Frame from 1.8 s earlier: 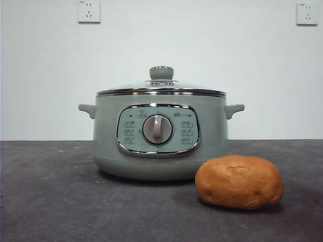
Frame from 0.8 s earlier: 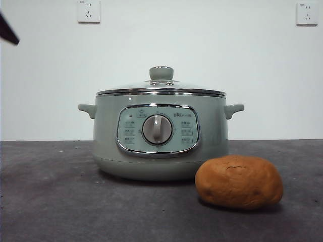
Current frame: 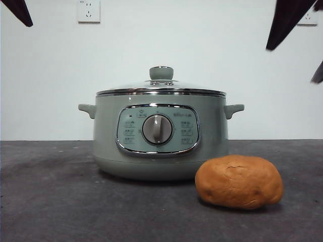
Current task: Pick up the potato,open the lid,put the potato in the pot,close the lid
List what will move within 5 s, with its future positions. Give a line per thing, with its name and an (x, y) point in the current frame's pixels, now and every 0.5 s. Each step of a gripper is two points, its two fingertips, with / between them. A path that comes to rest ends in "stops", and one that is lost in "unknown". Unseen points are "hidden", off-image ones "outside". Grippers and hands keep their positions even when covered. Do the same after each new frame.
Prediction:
orange-brown potato: (239, 182) (239, 182) (239, 182) (241, 181) (256, 119) (271, 13) (272, 0) (273, 0) (273, 0) (272, 1) (226, 20)
glass pot lid with green knob: (161, 85) (161, 85) (161, 85) (161, 85) (161, 85) (161, 85) (161, 85) (161, 85) (161, 85) (160, 82) (122, 35)
left gripper: (0, 41)/(31, 26) (0, 51)/(33, 37) (0, 51)/(35, 36) (0, 50)/(37, 36) (26, 47)/(62, 25) (89, 42)/(123, 14) (135, 61)/(169, 43) (142, 80)/(178, 70) (147, 80)/(175, 75) (149, 73)/(171, 70) (113, 22)/(135, 18)
right gripper: (270, 49)/(314, 82) (235, 135)/(271, 143) (226, 163)/(261, 161) (228, 179)/(259, 170) (255, 109)/(283, 107) outside outside outside outside outside (217, 7)/(254, 20)

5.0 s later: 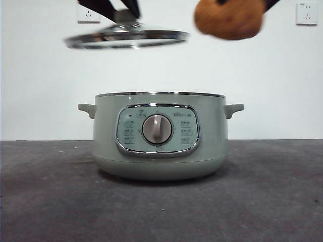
orange-brown potato: (230, 16) (153, 96) hidden hidden hidden hidden hidden hidden hidden hidden hidden
glass pot lid with green knob: (126, 34) (39, 42) (36, 44) (64, 46) (127, 62) (157, 82) (160, 84) stops
left gripper: (117, 22)/(138, 18) (32, 27)/(55, 29) (27, 28)/(51, 30) (54, 29)/(79, 30) (118, 46)/(142, 44) (146, 72)/(171, 70) (151, 77)/(174, 75) (143, 75)/(169, 72) outside outside outside
right gripper: (221, 4)/(257, 17) (143, 89)/(173, 91) (152, 71)/(190, 76) (156, 59)/(201, 68) outside outside outside outside outside outside outside

